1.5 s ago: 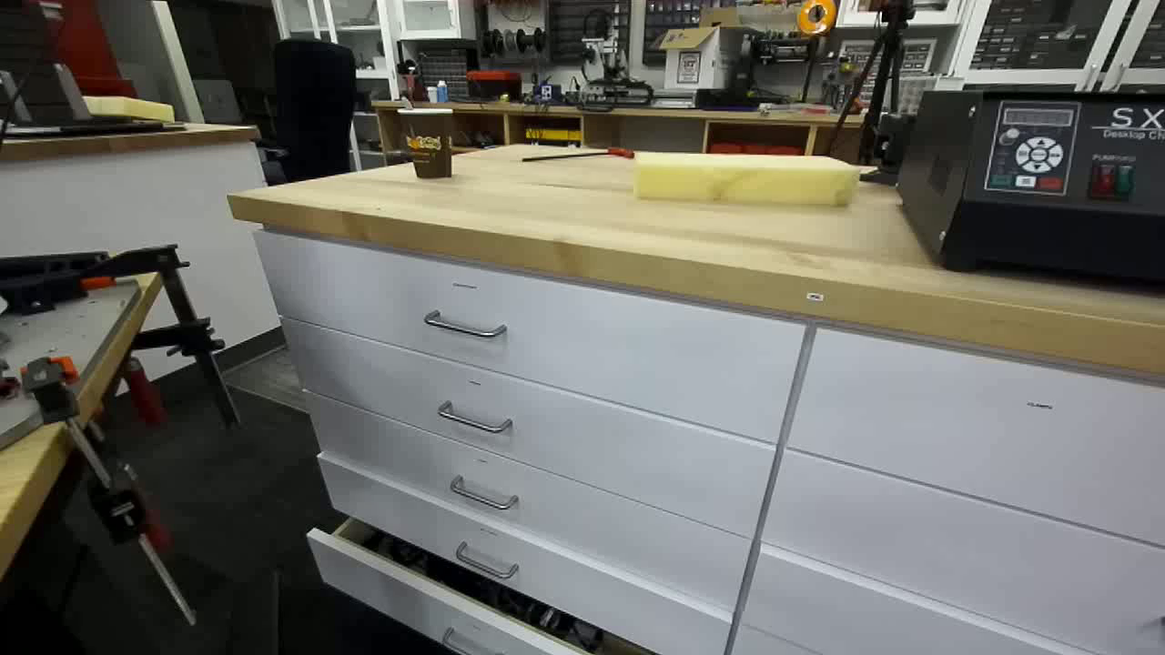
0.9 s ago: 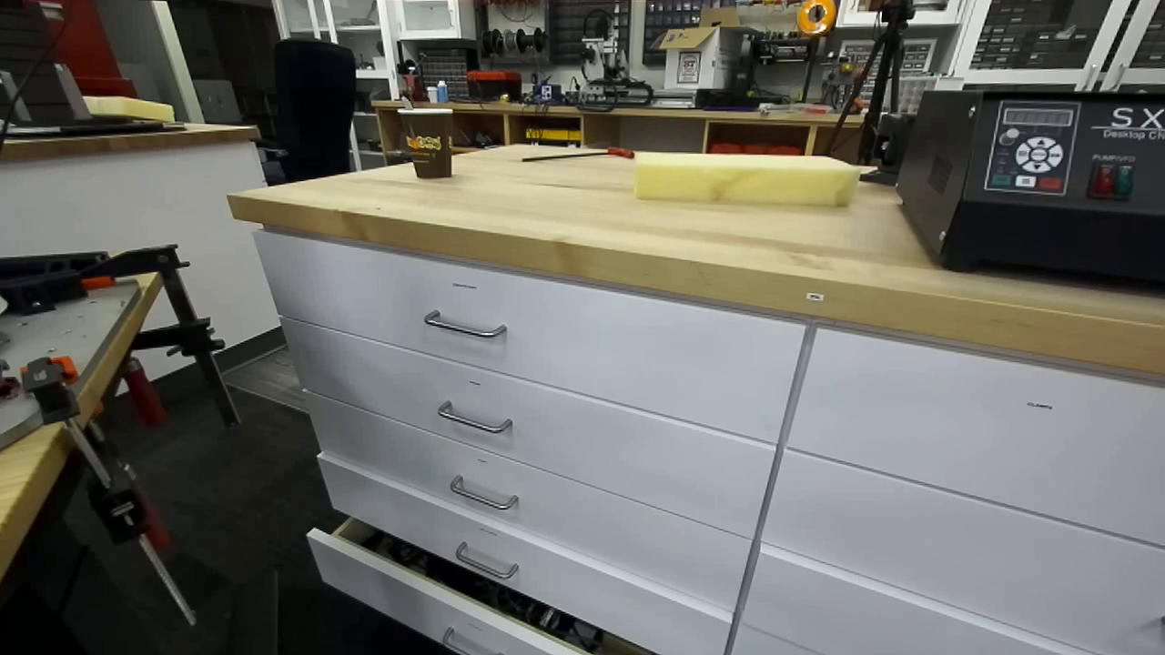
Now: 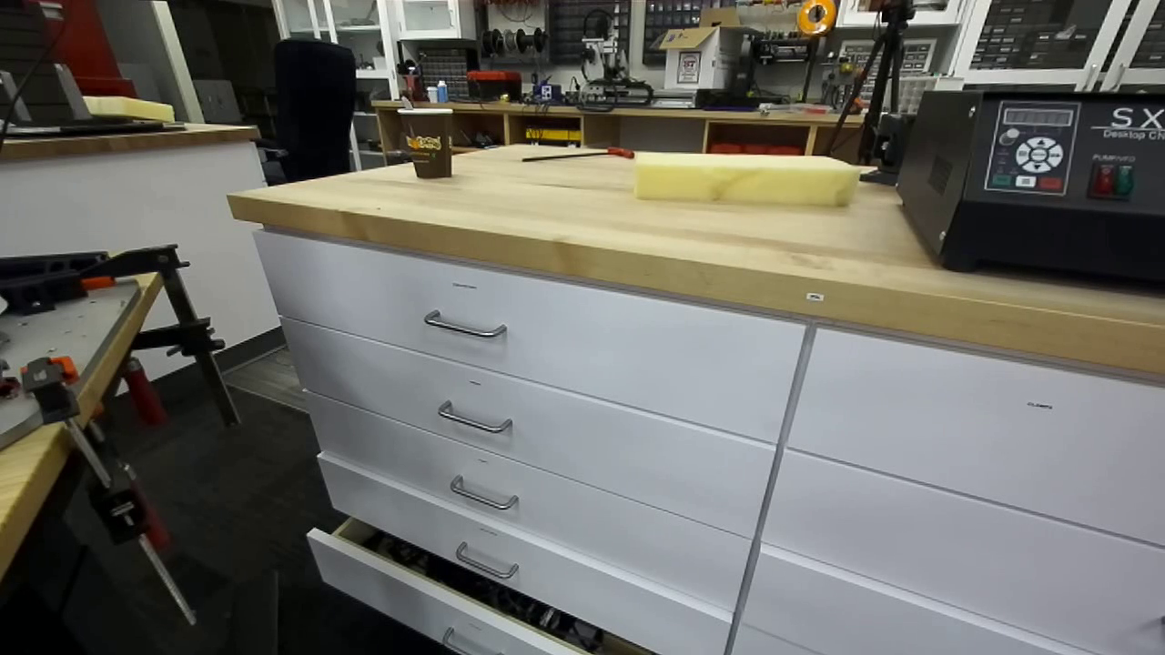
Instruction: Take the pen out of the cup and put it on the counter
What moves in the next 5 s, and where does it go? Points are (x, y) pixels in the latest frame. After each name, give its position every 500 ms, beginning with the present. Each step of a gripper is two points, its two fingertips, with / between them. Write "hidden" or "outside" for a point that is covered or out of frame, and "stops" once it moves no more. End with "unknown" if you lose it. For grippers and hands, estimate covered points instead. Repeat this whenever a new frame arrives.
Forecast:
gripper: outside outside outside outside outside (318, 2)/(297, 10) (320, 56)/(297, 62) (341, 77)/(314, 80) (368, 89)/(338, 88) (386, 99)/(355, 97) (401, 100)/(371, 96)

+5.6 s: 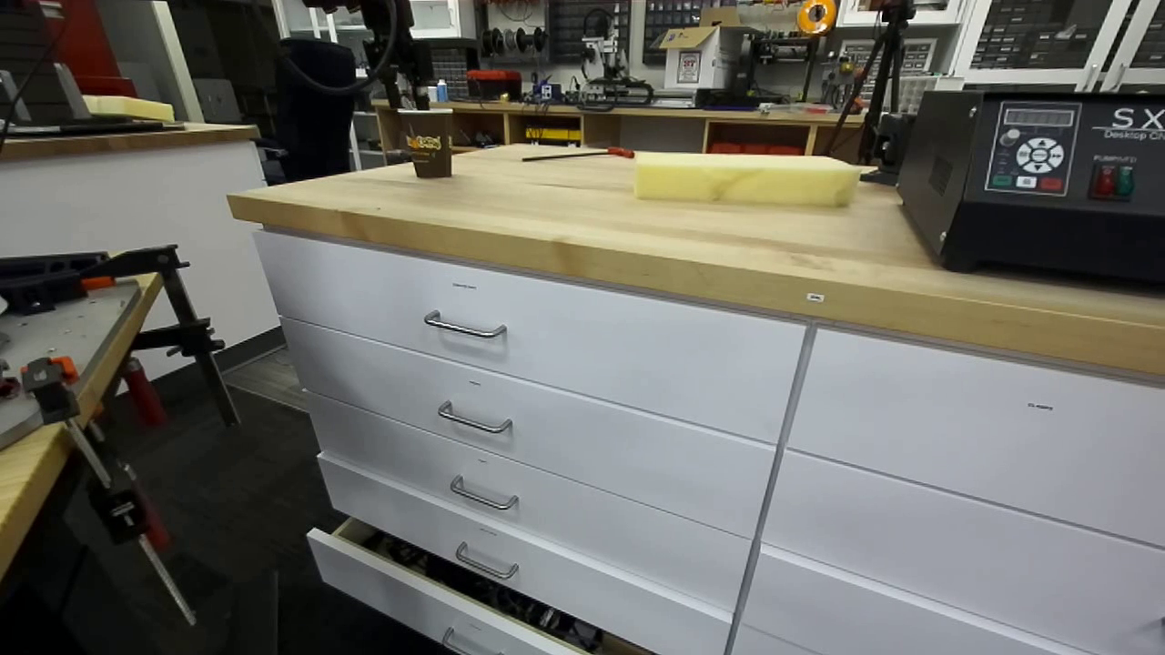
black and white marker pen: (422, 136) (431, 135) (430, 135) (428, 135) (425, 134) (424, 133) (423, 126) (419, 114) (442, 86) (466, 58) (489, 40)
gripper: (423, 110)/(397, 108) (430, 116)/(419, 115) (434, 115)/(421, 114) (437, 108)/(409, 106) (428, 107)/(404, 106) (416, 109)/(408, 109) (414, 98)/(409, 98) (417, 83)/(413, 83) (428, 53)/(424, 54) (442, 2)/(438, 3) outside/(480, 0)

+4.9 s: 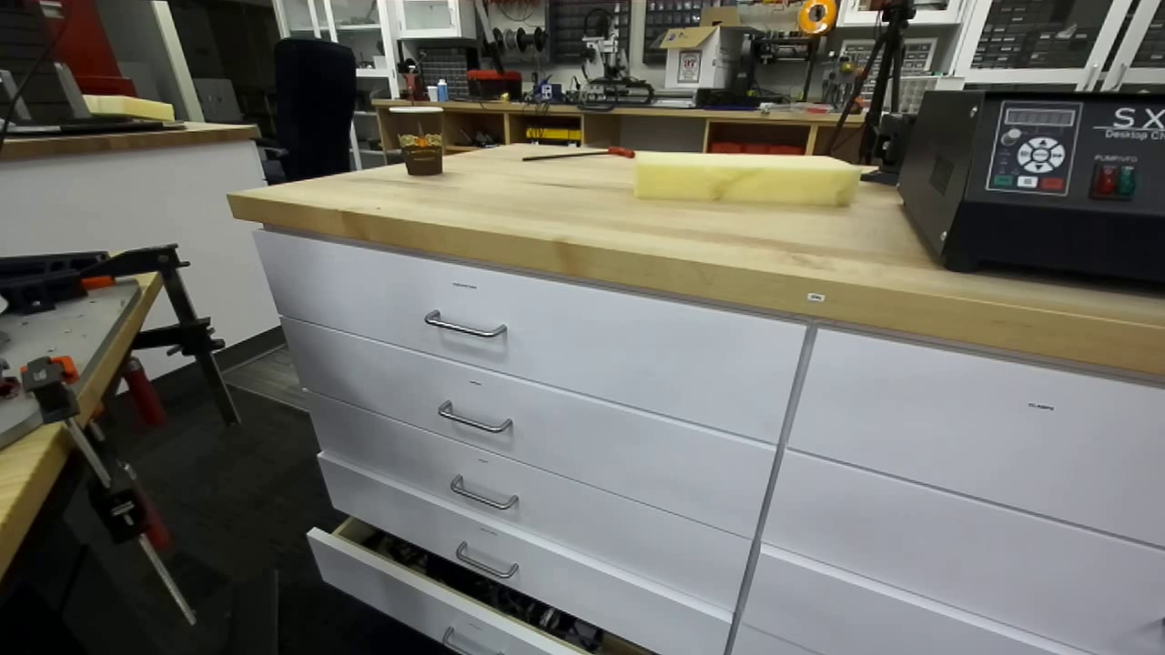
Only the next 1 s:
black and white marker pen: (488, 33) (499, 86) (510, 139)
gripper: outside (499, 19)/(494, 22) (518, 41)/(507, 48)

